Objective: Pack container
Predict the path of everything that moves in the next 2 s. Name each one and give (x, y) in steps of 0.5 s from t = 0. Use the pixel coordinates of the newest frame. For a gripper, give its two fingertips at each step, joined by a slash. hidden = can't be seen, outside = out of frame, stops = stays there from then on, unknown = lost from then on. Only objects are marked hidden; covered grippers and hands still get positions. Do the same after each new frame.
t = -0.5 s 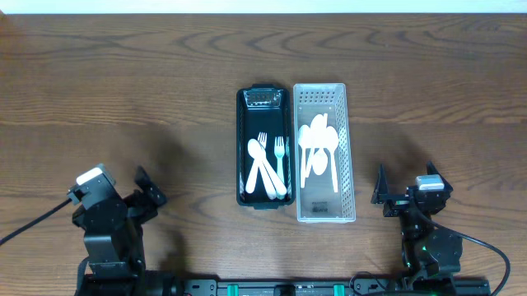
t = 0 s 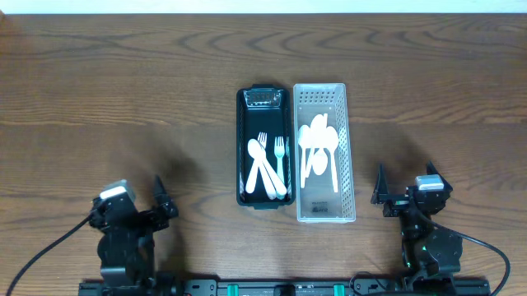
robot's left gripper: (112, 189)/(157, 175) (125, 167)/(171, 163) (141, 165)/(186, 168) stops

